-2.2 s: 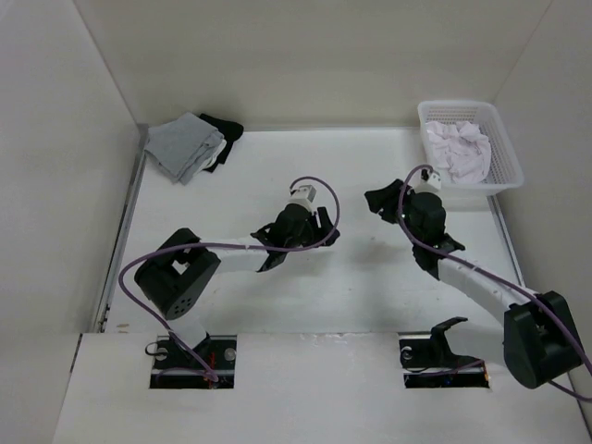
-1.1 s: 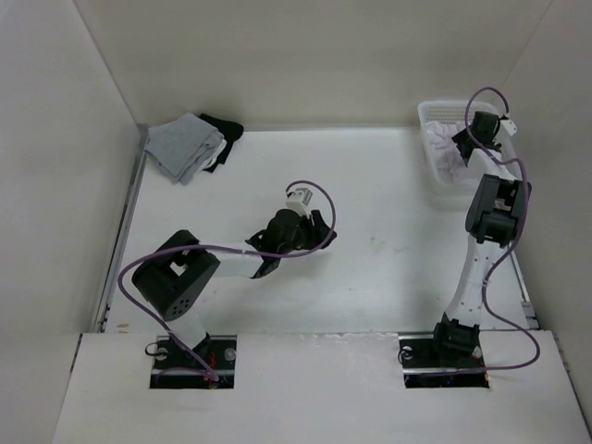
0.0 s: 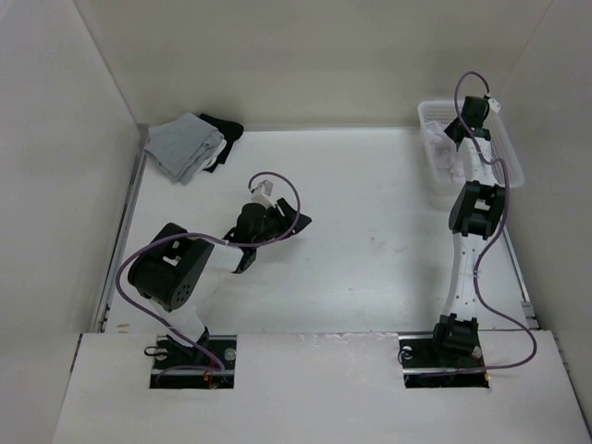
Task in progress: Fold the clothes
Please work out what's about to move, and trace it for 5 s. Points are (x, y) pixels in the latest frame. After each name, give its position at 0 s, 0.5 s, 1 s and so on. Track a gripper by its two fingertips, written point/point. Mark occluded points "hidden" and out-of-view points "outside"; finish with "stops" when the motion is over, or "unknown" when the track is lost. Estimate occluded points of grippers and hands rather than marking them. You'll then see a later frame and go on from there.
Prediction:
white tank top: (460, 150) (460, 150) (460, 150) (460, 150) (460, 151) (460, 154) (461, 155) (446, 134) (394, 138) (346, 221) (328, 237)
robot's left gripper: (301, 221)/(310, 219) (298, 214)/(306, 211) (301, 215)/(309, 212) (299, 213)/(307, 210) (298, 215)/(305, 212) (287, 216)/(294, 211) (288, 216)/(295, 211) (290, 216)/(296, 212) (280, 203)/(287, 198) (262, 198)/(269, 193) (262, 220)/(272, 215)
robot's right gripper: (452, 132)/(455, 134) (471, 144)/(479, 154) (490, 134)/(498, 145) (499, 130)/(506, 141) (475, 145)/(483, 155) (473, 165)/(485, 176) (475, 174)/(475, 174) (478, 116)/(478, 116) (430, 37)/(430, 37) (369, 80)/(369, 80) (325, 144)/(331, 150)

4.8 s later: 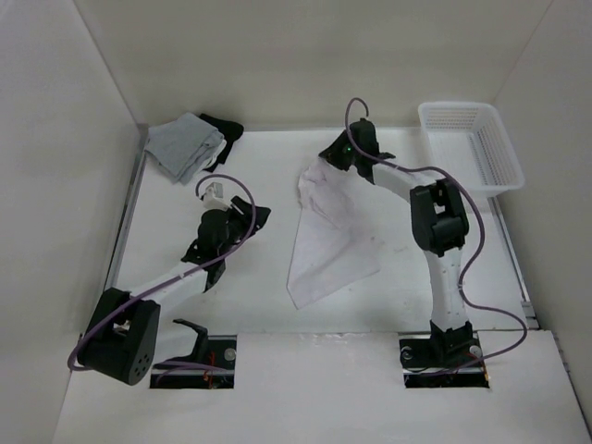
white tank top: (328, 237) (328, 237) (328, 237) (328, 237) (327, 235) (317, 220) (318, 221) (318, 221) (318, 221) (322, 224) (326, 226)
robot's left gripper: (260, 215)/(269, 209) (284, 257)/(292, 258) (297, 257)/(299, 258) (291, 239)/(299, 239) (296, 245)/(298, 245) (261, 224)/(269, 222) (259, 278)/(270, 275) (264, 273)/(271, 271) (268, 250)/(270, 249) (278, 217)/(280, 216) (254, 220)/(256, 219)
robot's right gripper: (321, 154)/(324, 157) (351, 162)/(351, 162) (360, 218)/(367, 222) (367, 239)/(378, 245) (366, 247)/(368, 248) (340, 233)/(345, 235) (343, 231)/(349, 233) (344, 230)/(350, 232) (348, 235)/(356, 239) (358, 220)/(358, 220) (350, 244)/(360, 246)

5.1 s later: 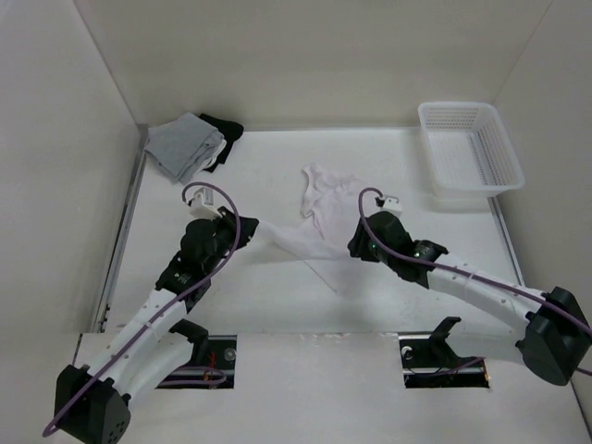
white tank top: (327, 227) (325, 228) (324, 228) (324, 228) (325, 222) (322, 195) (316, 161) (310, 127) (307, 80) (305, 192) (303, 225)
robot's left gripper: (254, 220)/(256, 219) (242, 236)/(244, 234) (244, 233)/(246, 232) (245, 232)/(247, 231) (244, 224)/(245, 223) (182, 145)/(183, 144) (178, 80)/(180, 78) (208, 90)/(210, 89) (187, 75)/(189, 73) (220, 235)/(222, 234) (228, 233)/(229, 232)
robot's right gripper: (350, 244)/(360, 246) (340, 288)/(353, 290) (333, 286)/(340, 289) (338, 283)/(341, 285) (357, 267)/(357, 267) (448, 169)/(448, 169) (452, 86)/(452, 86) (392, 66)/(392, 66) (429, 75)/(429, 75) (381, 248)/(381, 248) (370, 254)/(370, 254)

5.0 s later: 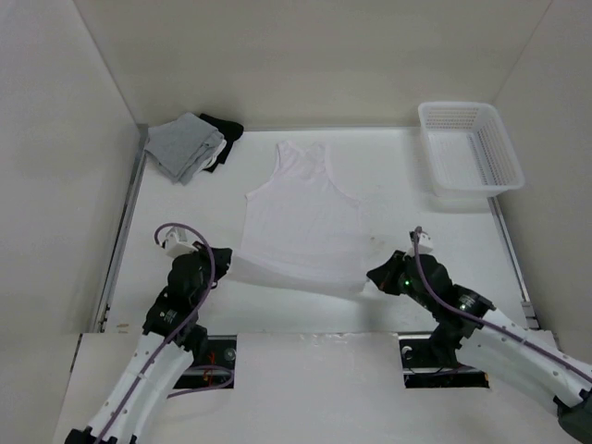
white tank top: (303, 227) (303, 196) (305, 186) (305, 185) (305, 185) (305, 185) (305, 185) (305, 185) (305, 187) (306, 213) (301, 246)
robot's left gripper: (227, 250)/(229, 249) (229, 164)/(230, 162) (229, 171)/(235, 164) (239, 226)/(247, 218) (246, 217)/(249, 214) (247, 218)/(248, 216) (247, 218)/(249, 216) (248, 218)/(250, 216) (248, 217)/(250, 215) (233, 187)/(234, 186) (229, 188)/(230, 187)
robot's right gripper: (368, 272)/(368, 272) (375, 165)/(375, 165) (363, 154)/(370, 160) (369, 210)/(371, 212) (367, 221)/(374, 227) (359, 218)/(363, 222) (359, 220)/(363, 225) (359, 221)/(361, 223) (361, 223)/(361, 223) (378, 211)/(378, 211) (377, 199)/(377, 199)

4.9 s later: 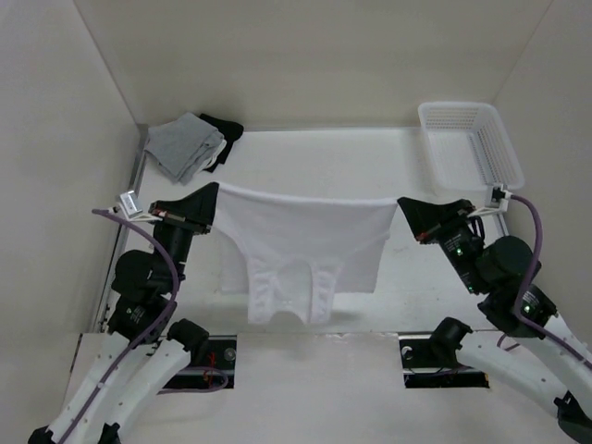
white tank top: (302, 248) (299, 242) (298, 219) (298, 231) (299, 238) (299, 238) (323, 236) (320, 234) (314, 236) stops
robot's left gripper: (214, 181)/(216, 181) (239, 199)/(241, 197) (235, 178)/(237, 177) (228, 230)/(230, 229) (221, 250)/(224, 245) (244, 234)/(248, 231) (274, 231)/(278, 229) (272, 220)/(277, 217) (253, 219)/(257, 216) (267, 225)/(273, 222) (252, 231)/(264, 224)
robot's right gripper: (399, 196)/(399, 196) (362, 201)/(362, 201) (366, 186)/(366, 186) (365, 239)/(365, 239) (362, 249)/(371, 254) (346, 235)/(347, 236) (372, 220)/(372, 220) (322, 218)/(322, 218) (282, 227)/(292, 227) (339, 236)/(339, 236) (379, 210)/(392, 218)

